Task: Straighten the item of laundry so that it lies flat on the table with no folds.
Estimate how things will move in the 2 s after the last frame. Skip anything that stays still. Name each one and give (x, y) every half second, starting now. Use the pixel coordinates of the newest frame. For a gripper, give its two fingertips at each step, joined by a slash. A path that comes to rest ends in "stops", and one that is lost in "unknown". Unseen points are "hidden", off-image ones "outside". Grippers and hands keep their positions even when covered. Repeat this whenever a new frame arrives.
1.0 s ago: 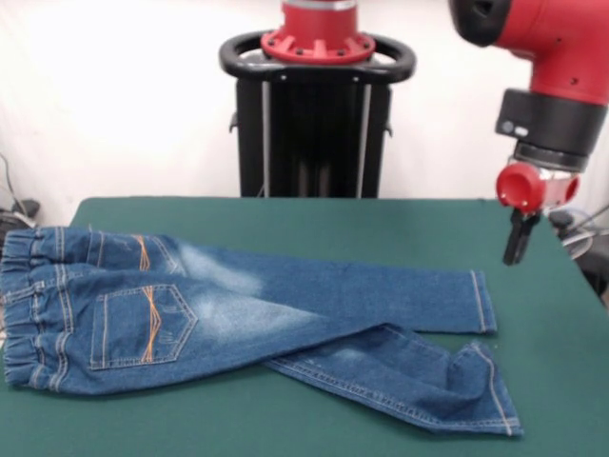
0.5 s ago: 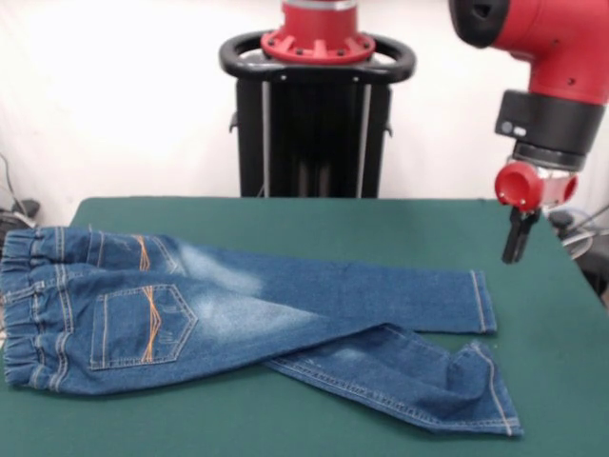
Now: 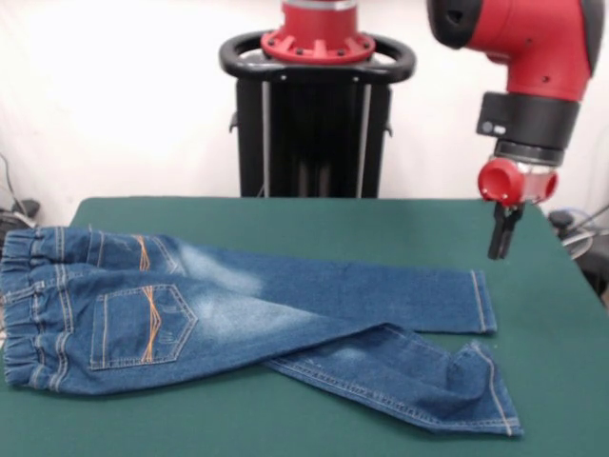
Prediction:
gripper: (500, 255)/(500, 255) (467, 253)/(467, 253) (455, 259)/(455, 259) (454, 261)/(454, 261) (443, 259)/(443, 259)

